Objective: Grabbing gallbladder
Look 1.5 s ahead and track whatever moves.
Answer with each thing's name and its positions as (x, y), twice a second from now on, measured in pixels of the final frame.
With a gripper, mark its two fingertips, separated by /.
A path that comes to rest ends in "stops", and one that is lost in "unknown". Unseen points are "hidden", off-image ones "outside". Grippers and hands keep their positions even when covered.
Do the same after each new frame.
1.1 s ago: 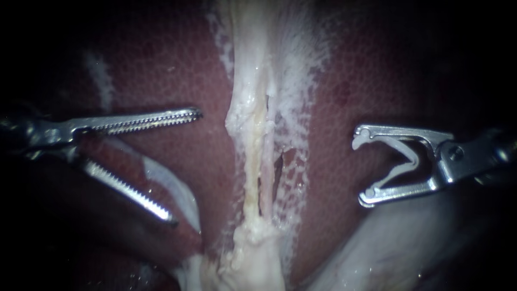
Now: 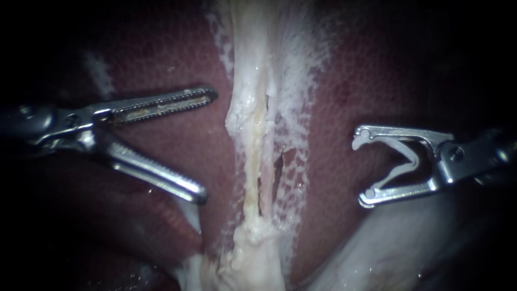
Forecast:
left gripper: (215, 95)/(204, 198) (234, 97)/(234, 179) (243, 103)/(248, 151) (251, 110)/(256, 122)

